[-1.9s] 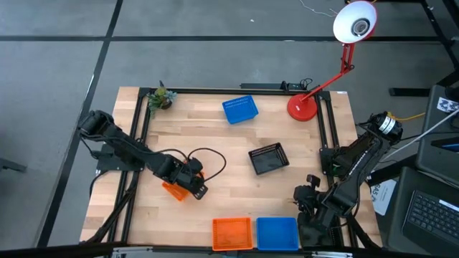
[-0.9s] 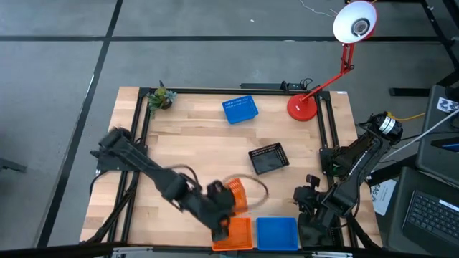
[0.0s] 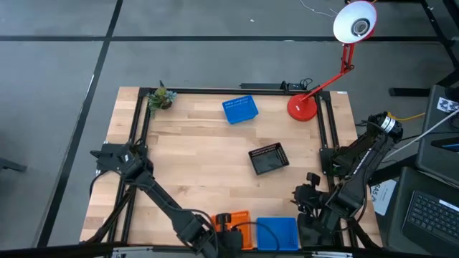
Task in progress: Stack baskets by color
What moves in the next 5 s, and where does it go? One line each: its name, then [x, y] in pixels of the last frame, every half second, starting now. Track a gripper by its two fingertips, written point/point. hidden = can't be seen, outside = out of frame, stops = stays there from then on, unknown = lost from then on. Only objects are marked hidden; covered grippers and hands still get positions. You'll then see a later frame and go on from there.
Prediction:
robot's left gripper: [238, 246]/[238, 246] [236, 239]/[236, 241] [236, 238]/[237, 243] [243, 249]/[243, 255] [240, 253]/[239, 257] [235, 256]/outside [236, 257]/outside outside [201, 206]/[200, 209] [196, 175]/[195, 177] [192, 161]/[192, 162]
robot's right gripper: [291, 201]/[293, 194] [291, 201]/[293, 194] [291, 201]/[293, 194] [291, 201]/[293, 194] [292, 201]/[293, 194] [292, 201]/[293, 194] [292, 201]/[293, 195] [292, 202]/[293, 195] [291, 201]/[293, 194] [283, 191]/[284, 184] [276, 176]/[278, 169]

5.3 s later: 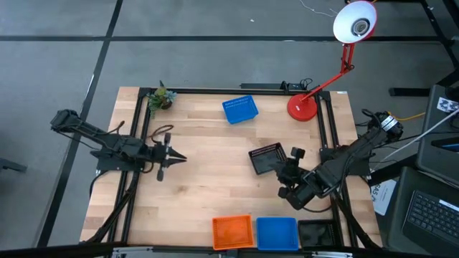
blue plastic basket: [240, 109] [240, 109] [240, 109] [240, 109] [240, 109] [240, 109] [241, 111] [251, 142] [264, 181] [272, 214] [277, 229]
robot's right gripper: [275, 170]/[277, 163] [271, 158]/[273, 152] [246, 138]/[246, 131] [241, 114]/[240, 108] [242, 120]/[241, 114] [241, 123]/[240, 118] [239, 122]/[239, 122] [243, 131]/[243, 130] [278, 179]/[278, 178] [271, 232]/[271, 232] [278, 242]/[278, 242]

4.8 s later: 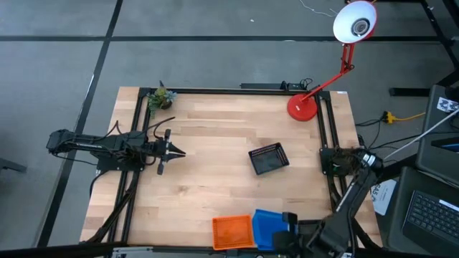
blue plastic basket: [273, 227] [285, 231] [282, 230] [280, 231] stops
robot's right gripper: [273, 243]/[273, 243] [280, 248]/[281, 246] [282, 243]/[282, 240] [276, 254]/[276, 244] [281, 250]/[281, 242] [273, 253]/[272, 246] outside outside/[280, 254] [286, 209]/[287, 202] outside/[274, 253] outside

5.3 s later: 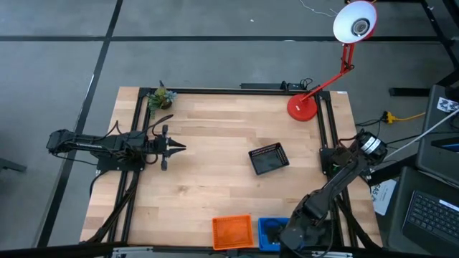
black plastic basket: [268, 158] [268, 158] [268, 158] [269, 159] [275, 161] [281, 164] [301, 190] [323, 220] [322, 224] [322, 228] [322, 230]
robot's right gripper: outside outside/[278, 257] [272, 209]/[271, 203] [270, 175]/[269, 170] [273, 171]/[272, 166] [282, 175]/[282, 175] [316, 212]/[316, 212] [334, 239]/[334, 239] [331, 244]/[331, 243] [329, 248]/[329, 247] [335, 251]/[335, 250]

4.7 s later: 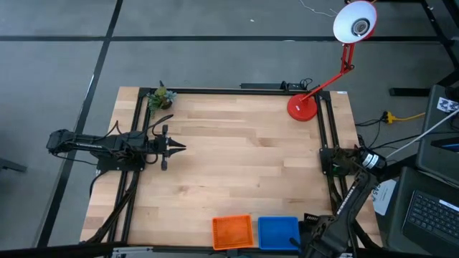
robot's right gripper: [333, 250]/[333, 249] [334, 251]/[334, 250] [334, 250]/[334, 243] [329, 249]/[330, 242] [291, 225]/[293, 219] [267, 210]/[268, 205] [260, 208]/[257, 202] [283, 183]/[281, 177] [284, 163]/[283, 157] [291, 152]/[290, 147] [290, 158]/[289, 153]

